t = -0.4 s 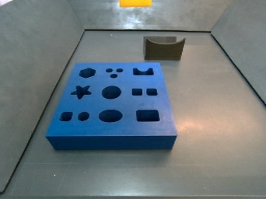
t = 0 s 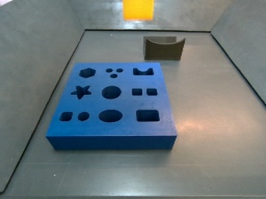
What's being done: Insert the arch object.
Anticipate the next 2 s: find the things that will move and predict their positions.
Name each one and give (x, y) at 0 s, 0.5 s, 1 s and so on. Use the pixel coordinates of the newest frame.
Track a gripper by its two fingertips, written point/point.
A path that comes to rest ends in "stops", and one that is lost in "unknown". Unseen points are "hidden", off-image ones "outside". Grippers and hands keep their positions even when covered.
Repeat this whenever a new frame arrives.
yellow arch block: (138, 9) (140, 23) (141, 33) (142, 43) (143, 52)
robot gripper: outside (125, 12)/(157, 12) (127, 25)/(157, 25) (129, 38)/(157, 38) (130, 51)/(156, 51)

